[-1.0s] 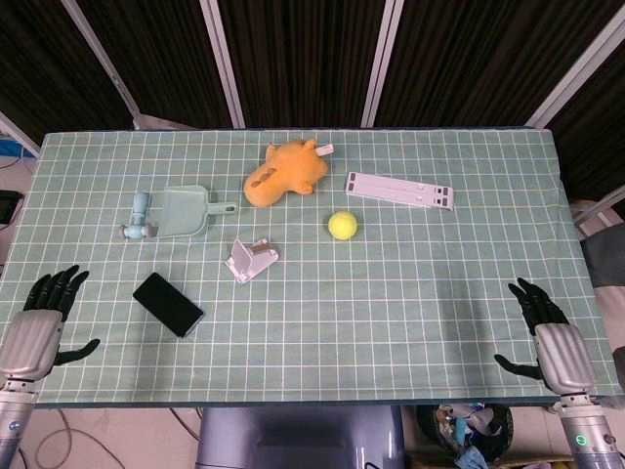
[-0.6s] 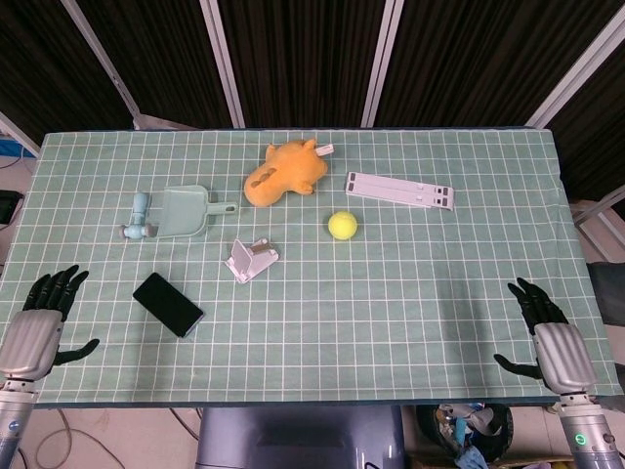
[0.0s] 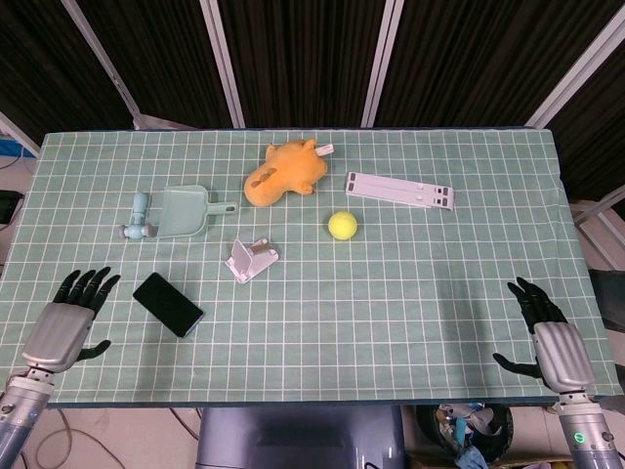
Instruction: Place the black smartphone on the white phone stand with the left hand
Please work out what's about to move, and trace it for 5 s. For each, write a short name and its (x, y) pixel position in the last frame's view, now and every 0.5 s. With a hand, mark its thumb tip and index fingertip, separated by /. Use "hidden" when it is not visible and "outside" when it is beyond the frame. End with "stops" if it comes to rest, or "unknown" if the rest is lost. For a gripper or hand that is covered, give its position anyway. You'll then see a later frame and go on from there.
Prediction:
black smartphone: (168, 305) (168, 305) (168, 305) (168, 305) (168, 305) (168, 305) (170, 304) (173, 295) (185, 271) (204, 250) (222, 248)
left robot hand: (109, 342)/(119, 277) (126, 327)/(165, 275) (143, 317)/(180, 278) (152, 315)/(186, 282) (157, 314)/(189, 288) (160, 314)/(190, 288) (161, 314)/(190, 289) (165, 307)/(190, 279) (185, 290)/(195, 251) (211, 270)/(202, 231) (232, 267)/(216, 235)

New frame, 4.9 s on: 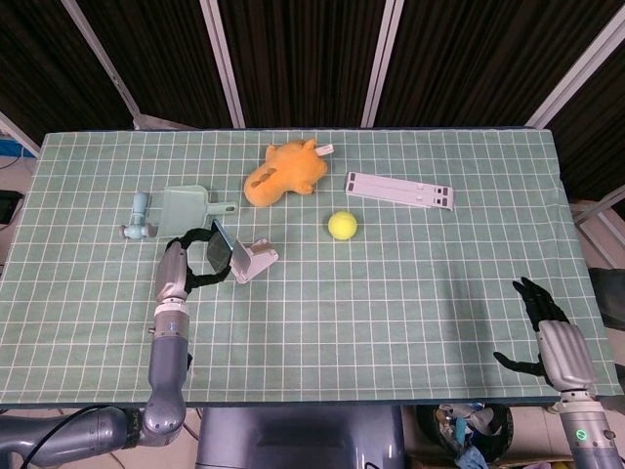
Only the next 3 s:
black smartphone: (220, 248) (231, 247) (233, 246) (235, 248) (237, 251) stops
left robot hand: (229, 268)/(214, 234) (241, 266)/(224, 236) (243, 265)/(226, 234) (245, 266)/(228, 235) (246, 268)/(229, 238) (245, 269)/(219, 227) (230, 264)/(200, 215)

